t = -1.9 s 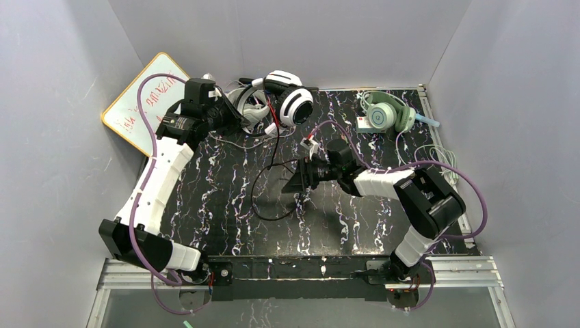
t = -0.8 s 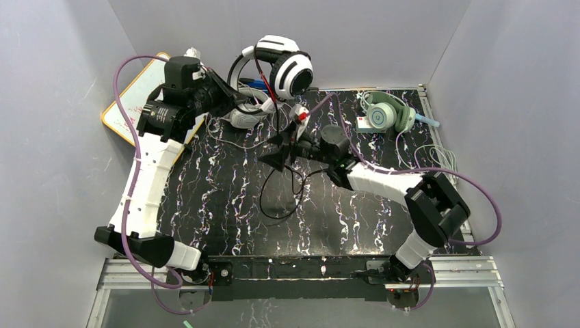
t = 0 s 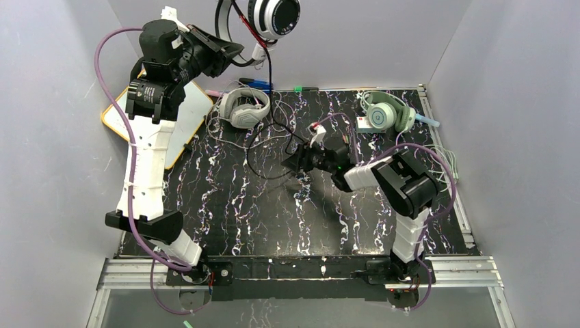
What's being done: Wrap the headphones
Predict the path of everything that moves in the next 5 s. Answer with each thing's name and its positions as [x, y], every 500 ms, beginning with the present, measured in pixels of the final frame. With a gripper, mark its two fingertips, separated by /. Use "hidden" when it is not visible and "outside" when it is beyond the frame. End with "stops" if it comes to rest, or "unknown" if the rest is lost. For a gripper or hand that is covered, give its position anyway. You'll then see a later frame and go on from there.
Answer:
black and white headphones: [261, 20] [262, 23] [261, 21] [260, 19] [271, 46] [295, 149] [272, 190] [271, 209] [267, 197] [272, 191] [274, 196]
robot's left gripper: [241, 47]/[241, 45] [242, 53]/[243, 51] [242, 52]/[242, 50] [243, 50]/[243, 48] [251, 75]/[252, 74] [262, 141]/[264, 141] [239, 162]/[241, 163] [246, 172]/[247, 173] [236, 164]/[237, 165] [237, 158]/[238, 159] [238, 167]/[239, 168]
robot's right gripper: [281, 161]/[290, 159] [286, 156]/[295, 150] [282, 139]/[290, 134] [279, 141]/[285, 138] [304, 132]/[304, 132] [343, 94]/[343, 94] [340, 88]/[340, 88] [346, 73]/[346, 73] [349, 76]/[349, 76] [365, 83]/[365, 83] [367, 76]/[367, 76]

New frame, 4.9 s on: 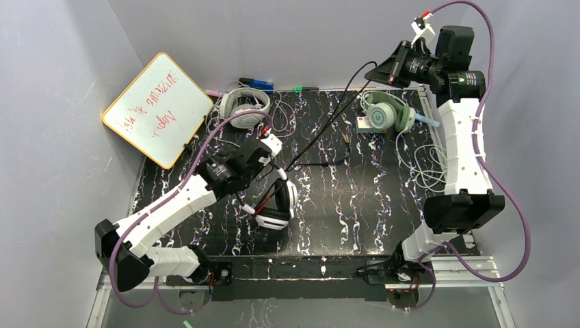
black and white headphones: [274, 200] [275, 166] [258, 115] [263, 106] [263, 85] [257, 71] [259, 76] [268, 87] [277, 99] [286, 108] [290, 112]
robot's left gripper: [240, 167]/[241, 168] [231, 146]/[232, 146] [207, 114]/[208, 114] [219, 113]/[221, 112] [225, 105]/[226, 104] [211, 87]/[213, 86] [213, 86]/[215, 85] [226, 98]/[228, 97] [237, 109]/[239, 108] [248, 112]/[250, 111] [254, 114]/[256, 114]
robot's right gripper: [367, 75]/[367, 75] [363, 89]/[363, 89] [346, 143]/[346, 143] [313, 195]/[313, 195] [290, 194]/[291, 194] [287, 199]/[300, 198] [303, 166]/[318, 157] [311, 138]/[329, 129] [320, 128]/[339, 121] [316, 132]/[328, 119] [317, 127]/[328, 111]

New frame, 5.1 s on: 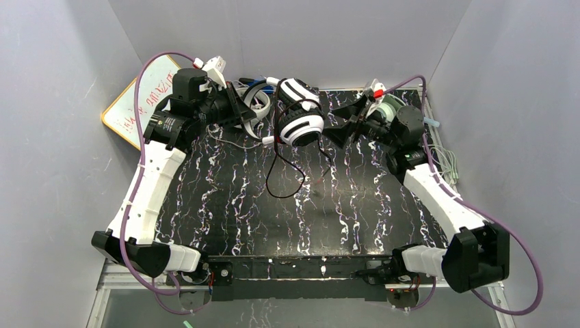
black and white headphones: [290, 112] [290, 113] [290, 114] [289, 115] [271, 115] [243, 81] [204, 37] [211, 44] [248, 72] [272, 86] [274, 78]
robot's left gripper: [254, 114]/[256, 114] [254, 114]/[255, 114] [254, 114]/[255, 114] [252, 115]/[253, 114] [229, 121]/[231, 120] [206, 100]/[207, 99] [173, 68]/[174, 67] [185, 85]/[186, 83] [227, 106]/[228, 105] [242, 108]/[244, 107] [244, 95]/[245, 94]
robot's right gripper: [319, 127]/[331, 111] [322, 144]/[333, 126] [320, 148]/[327, 129] [311, 129]/[311, 129] [328, 124]/[328, 124] [329, 182]/[329, 182] [350, 194]/[350, 194] [326, 156]/[344, 155] [284, 153]/[292, 139] [273, 155]/[279, 136] [266, 158]/[269, 143]

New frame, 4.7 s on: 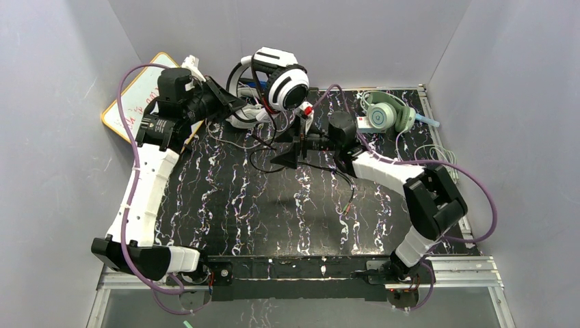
black and white headphones: [275, 82] [274, 74] [273, 65] [274, 70] [275, 75] [277, 86] [283, 129] [289, 171] [287, 175] [284, 155] [284, 137]
robot's left gripper: [244, 103]/[245, 102] [245, 95]/[246, 94] [244, 88]/[245, 87] [244, 87]/[245, 86] [236, 89]/[238, 88] [246, 97]/[247, 96] [262, 146]/[264, 147] [262, 150]/[264, 151] [251, 146]/[253, 147] [241, 126]/[242, 126] [235, 122]/[237, 122]
robot's right gripper: [270, 158]/[274, 139] [260, 151]/[262, 136] [256, 149]/[255, 138] [276, 155]/[276, 155] [319, 160]/[319, 160] [348, 143]/[348, 143] [361, 95]/[361, 95] [352, 91]/[352, 91] [354, 99]/[354, 99] [338, 112]/[338, 112] [312, 159]/[312, 159]

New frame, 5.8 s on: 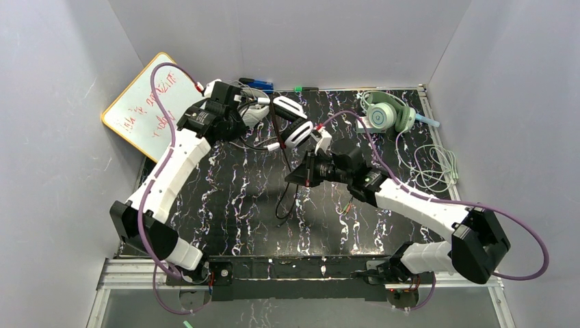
black and white headphones: [284, 123] [274, 105] [272, 95] [271, 94] [271, 95] [279, 117] [292, 150] [286, 177] [285, 186] [298, 175] [303, 157]
robot's left gripper: [239, 131]/[240, 130] [232, 122]/[234, 121] [228, 113]/[230, 112] [225, 110]/[227, 109] [228, 115]/[230, 114] [230, 117]/[232, 116] [254, 144]/[255, 144] [253, 167]/[255, 168] [246, 164]/[248, 165] [256, 160]/[258, 160] [258, 152]/[260, 152]
robot's right gripper: [286, 179]/[286, 179] [288, 188]/[297, 182] [291, 189]/[306, 182] [285, 168]/[303, 178] [287, 155]/[294, 174] [287, 157]/[287, 157] [335, 116]/[335, 116] [330, 101]/[330, 101] [329, 97]/[329, 97] [323, 99]/[323, 99] [307, 125]/[307, 125]

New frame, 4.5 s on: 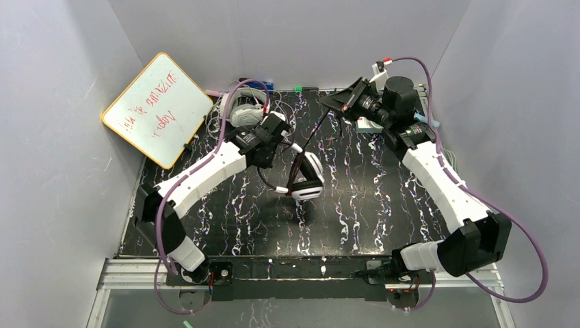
black and white headphones: [299, 174] [303, 155] [298, 133] [291, 115] [293, 111] [295, 108] [295, 109] [303, 118] [314, 146] [318, 183] [324, 187]
robot's left gripper: [257, 160]/[259, 160] [258, 151]/[260, 151] [254, 141]/[256, 140] [247, 130]/[249, 129] [250, 123]/[251, 122] [251, 121]/[253, 120] [254, 124]/[256, 123] [254, 125]/[256, 124] [277, 140]/[279, 140] [280, 169]/[282, 169] [288, 172]/[290, 173]
robot's right gripper: [322, 99]/[322, 99] [306, 127]/[306, 127] [313, 151]/[313, 152] [312, 168]/[315, 171] [312, 165]/[327, 172] [318, 165]/[328, 184] [310, 169]/[312, 190] [310, 177]/[310, 177] [326, 142]/[326, 142] [319, 118]/[319, 118] [313, 123]/[313, 123]

